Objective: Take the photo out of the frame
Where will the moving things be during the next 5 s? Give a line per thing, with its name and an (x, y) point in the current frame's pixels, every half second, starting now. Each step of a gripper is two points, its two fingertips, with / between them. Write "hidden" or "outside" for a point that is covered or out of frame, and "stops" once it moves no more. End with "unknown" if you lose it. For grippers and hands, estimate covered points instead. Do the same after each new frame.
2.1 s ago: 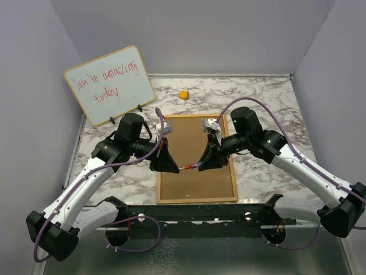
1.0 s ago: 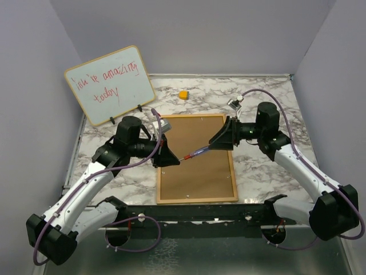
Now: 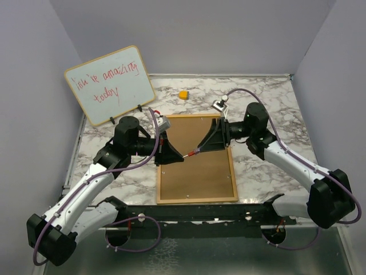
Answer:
robot's left gripper: (184, 159)/(184, 159) (184, 159)/(184, 159) (185, 159)/(185, 159) (184, 159)/(184, 159) (184, 154)/(186, 160) (187, 155)/(191, 162) (191, 163)/(191, 163) (191, 164)/(191, 164) (191, 164)/(191, 164) (191, 164)/(191, 164) (187, 155)/(193, 163)
robot's right gripper: (200, 150)/(198, 148) (198, 153)/(197, 152) (198, 153)/(197, 152) (198, 153)/(197, 152) (198, 154)/(198, 153) (198, 153)/(198, 153) (198, 154)/(198, 154) (199, 155)/(198, 154) (199, 156)/(199, 155) stops

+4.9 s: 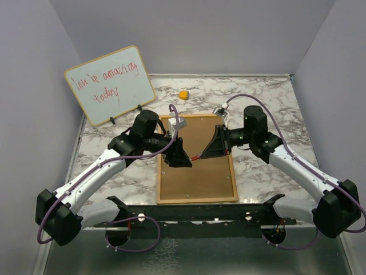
screwdriver with blue and red handle: (202, 155) (212, 151) (221, 152) (217, 167) (217, 174) (216, 180) (214, 180) (216, 172) (222, 164) (222, 166) (223, 169)
robot's left gripper: (189, 159)/(192, 165) (166, 134)/(181, 143) (145, 151)/(164, 150) (144, 151)/(163, 151) (141, 149)/(160, 147) (141, 158)/(161, 155) (141, 160)/(160, 158) (144, 164)/(162, 162) (148, 168)/(163, 166) (151, 169)/(165, 168) (157, 148)/(169, 147)
robot's right gripper: (201, 157)/(201, 156) (211, 147)/(213, 147) (218, 153)/(221, 153) (216, 165)/(217, 165) (215, 175)/(216, 173) (216, 180)/(217, 178) (218, 192)/(217, 190) (213, 172)/(215, 171) (219, 166)/(222, 166) (210, 172)/(214, 171) (215, 170)/(218, 170)

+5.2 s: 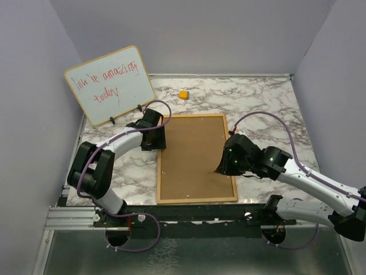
screwdriver with blue and red handle: (223, 170) (219, 171) (223, 169) (233, 170) (239, 173) (239, 174) (237, 175) (235, 176) (235, 176) (238, 175) (239, 176)
robot's right gripper: (218, 171)/(222, 171) (215, 171)/(219, 171) (219, 169)/(223, 169) (230, 170)/(234, 170) (236, 173)/(239, 173) (236, 174)/(240, 175) (232, 173)/(236, 174) (230, 177)/(234, 177) (230, 176)/(234, 177) (235, 174)/(239, 175) (236, 176)/(240, 176)

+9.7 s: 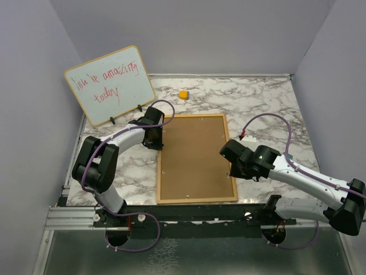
screwdriver with blue and red handle: (236, 174) (236, 174) (237, 174) (237, 174) (231, 174) (219, 179) (209, 184) (203, 189) (200, 189) (200, 188) (202, 186)
robot's left gripper: (159, 149)/(162, 149) (159, 149)/(162, 149) (159, 149)/(162, 149) (159, 149)/(162, 149) (159, 149)/(162, 149) (159, 149)/(162, 149) (159, 149)/(162, 149) (159, 149)/(162, 149) (159, 149)/(162, 149) (157, 150)/(165, 150) (150, 155)/(164, 153)
robot's right gripper: (233, 173)/(237, 173) (234, 173)/(237, 173) (233, 172)/(237, 173) (234, 172)/(238, 173) (228, 173)/(231, 174) (213, 180)/(216, 180) (206, 187)/(210, 186) (201, 191)/(204, 191) (199, 191)/(202, 190) (198, 190)/(201, 189) (200, 187)/(204, 186)

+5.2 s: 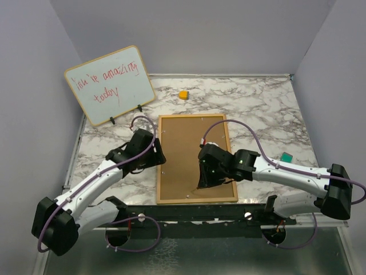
robot's left gripper: (151, 163)/(165, 160) (152, 179)/(164, 175) (157, 186)/(162, 184) (162, 184)/(164, 184) stops

